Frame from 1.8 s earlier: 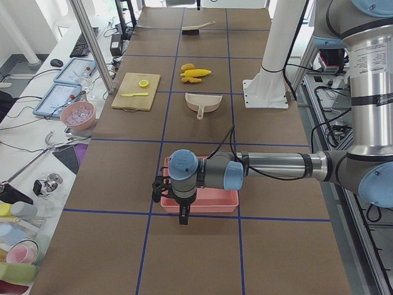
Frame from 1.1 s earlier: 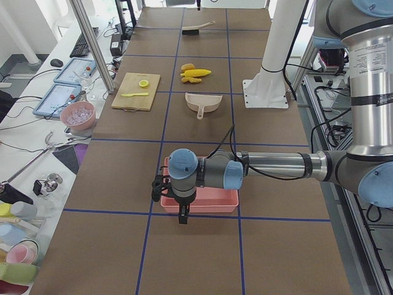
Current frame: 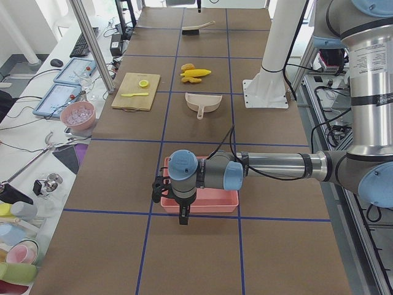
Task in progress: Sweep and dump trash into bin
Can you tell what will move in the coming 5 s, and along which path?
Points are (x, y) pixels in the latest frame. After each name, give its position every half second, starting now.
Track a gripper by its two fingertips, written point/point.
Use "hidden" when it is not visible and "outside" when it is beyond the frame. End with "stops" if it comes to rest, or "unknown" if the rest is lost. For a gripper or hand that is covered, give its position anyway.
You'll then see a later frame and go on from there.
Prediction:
hand brush with black bristles: (195, 29) (195, 29) (195, 29) (195, 29) (195, 29) (195, 29) (192, 27) (189, 24) (188, 21) (186, 21) (186, 26)
robot's left gripper: (185, 220)/(188, 198) (186, 220)/(188, 198) (184, 219)/(187, 197) (182, 217)/(185, 195) (174, 209)/(178, 187) (158, 173)/(165, 155) (160, 137)/(172, 124) (174, 118)/(188, 111) (188, 110)/(203, 106) (190, 110)/(205, 108) (195, 111)/(210, 109)
robot's right gripper: (199, 13)/(199, 7) (203, 16)/(202, 11) (206, 21)/(206, 15) (209, 25)/(208, 20) (208, 29)/(207, 25) (208, 29)/(207, 27) (205, 27)/(204, 26) (201, 24)/(201, 23) stops

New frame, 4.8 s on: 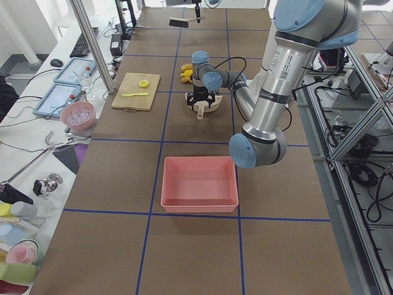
beige dustpan: (203, 103) (203, 103) (203, 103) (197, 104) (194, 101) (192, 96) (192, 93) stops
hand brush with black bristles: (184, 22) (188, 30) (193, 38) (193, 50) (193, 56) (193, 59) (193, 63) (195, 68) (195, 72) (196, 76) (193, 73)
yellow toy corn cob: (196, 73) (196, 73) (196, 73) (196, 73) (196, 73) (196, 73) (196, 74) (196, 77) (196, 81) (196, 86) (196, 88)
brown toy potato: (188, 67) (188, 67) (188, 67) (188, 67) (188, 67) (187, 68) (187, 69) (185, 74) (185, 79) (185, 84) (185, 86)
toy ginger root: (192, 80) (192, 80) (192, 80) (192, 80) (192, 80) (192, 80) (192, 80) (192, 82) (194, 86) (195, 89) (195, 91)
robot's left gripper: (194, 110)/(209, 108) (194, 113)/(209, 112) (193, 116)/(207, 115) (195, 117)/(205, 117) (196, 112)/(202, 112) (193, 103)/(199, 102) stops
robot's right gripper: (198, 24)/(198, 23) (201, 25)/(201, 25) (207, 38)/(207, 38) (209, 53)/(209, 52) (208, 58)/(208, 58) (208, 60)/(208, 59) (208, 63)/(208, 62) (211, 68)/(210, 67) (213, 75)/(213, 74) (215, 79)/(214, 78) (213, 78)/(213, 78)

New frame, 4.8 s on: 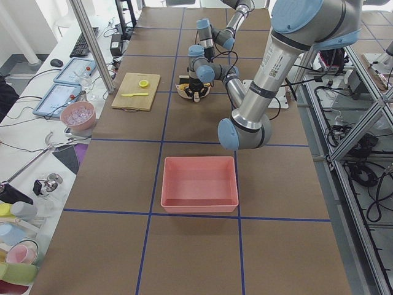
beige dustpan: (193, 92) (193, 91) (192, 90) (191, 89) (189, 87) (188, 82) (184, 76) (181, 71) (178, 66) (178, 68) (179, 71)
hand brush with black bristles: (196, 79) (189, 66) (182, 53) (176, 42) (174, 33) (184, 32) (187, 33) (189, 34) (190, 35) stops
yellow toy corn cob: (196, 88) hidden hidden hidden hidden hidden hidden hidden (188, 54) (188, 56) (188, 59)
brown toy potato: (185, 87) (185, 86) (184, 85) (184, 84) (184, 82) (183, 77) (180, 72) (177, 68) (174, 63) (173, 65) (174, 68)
toy ginger root: (195, 91) hidden hidden hidden hidden hidden hidden hidden (195, 58) (195, 60) (195, 63)
robot's left gripper: (194, 101)/(199, 101) (193, 102)/(199, 101) (193, 101)/(198, 101) (193, 99)/(198, 98) (193, 96)/(198, 95) (193, 91)/(198, 91) (193, 87)/(198, 87) (190, 83)/(195, 83) (186, 81)/(192, 81) (189, 80)/(195, 79) (191, 85)/(197, 85)
robot's right gripper: (214, 79)/(214, 79) (211, 74)/(211, 74) (201, 60)/(201, 59) (190, 44)/(190, 43) (189, 35)/(188, 34) (199, 33)/(198, 32) (202, 33)/(202, 31) (203, 35)/(203, 33) stops

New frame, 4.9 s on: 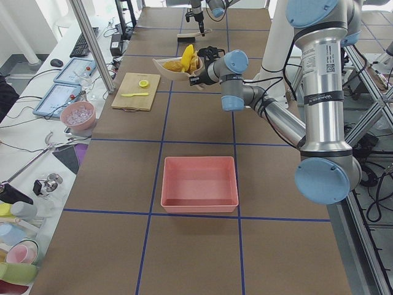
beige dustpan: (179, 69) (182, 81) (187, 97) (192, 116) (201, 132) (212, 146) (222, 158) (233, 167) (244, 177) (246, 179) (247, 180)
yellow toy corn cob: (187, 58) (190, 69) (194, 84) (200, 101) (208, 116) (217, 130) (224, 142) (231, 153) (238, 164) (222, 176) (200, 188)
brown toy potato: (173, 66) (176, 79) (182, 97) (188, 118) (198, 135) (209, 151) (218, 164) (226, 176) (234, 187) (234, 191) (233, 192)
toy ginger root: (195, 61) (198, 73) (203, 88) (209, 105) (217, 119) (227, 132) (235, 143) (242, 153) (250, 164) (247, 168) (242, 171)
robot's left gripper: (190, 84)/(196, 83) (194, 96)/(200, 95) (200, 115)/(206, 113) (209, 137)/(215, 135) (218, 154)/(224, 151) (232, 166)/(238, 162) (247, 179)/(252, 174) (259, 190)/(264, 184) (271, 196)/(275, 189) (277, 199)/(281, 192) (278, 200)/(281, 193)
robot's right gripper: (204, 36)/(203, 33) (202, 36)/(202, 30) (194, 27)/(194, 21) (195, 11)/(194, 5) (201, 6)/outside stops

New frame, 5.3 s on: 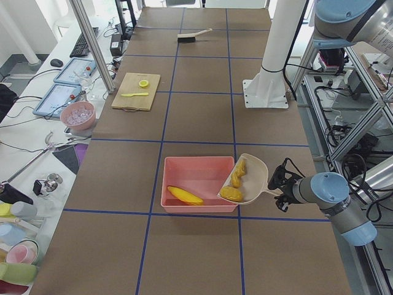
beige dustpan: (247, 181) (242, 179) (237, 177) (233, 175) (236, 172) (239, 169) (242, 168) (245, 169) (233, 165) (222, 162) (212, 154)
brown toy potato: (232, 194) (227, 192) (223, 191) (219, 189) (215, 190) (211, 190) (208, 185) (212, 169) (214, 170) (216, 171) (217, 171)
toy ginger root: (238, 173) (233, 172) (228, 170) (222, 168) (224, 168) (225, 168) (224, 170) (216, 181) (218, 182) stops
robot's left gripper: (276, 198)/(280, 191) (275, 198)/(278, 191) (268, 191)/(271, 184) (262, 185)/(264, 177) (260, 179)/(261, 172) (262, 170)/(262, 163) (269, 163)/(268, 155) (275, 162)/(273, 155) (273, 164)/(272, 156) (261, 167)/(261, 160) (238, 159)/(240, 152)

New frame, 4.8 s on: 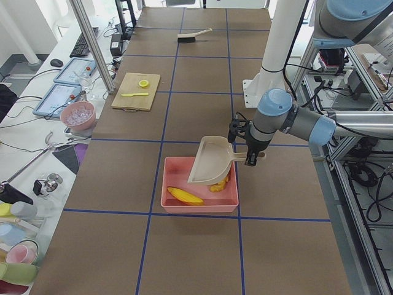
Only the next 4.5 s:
beige dustpan: (215, 160) (208, 147) (201, 134) (194, 121) (192, 116) (191, 112) (196, 111) (203, 112) (206, 113) (207, 115)
robot's left gripper: (248, 165)/(249, 158) (224, 151)/(228, 145) (207, 144)/(214, 142) (201, 136)/(208, 135) (190, 130)/(197, 131) (193, 125)/(199, 125) (194, 126)/(200, 126) (203, 127)/(209, 127) (206, 128)/(212, 128) (206, 128)/(212, 127)

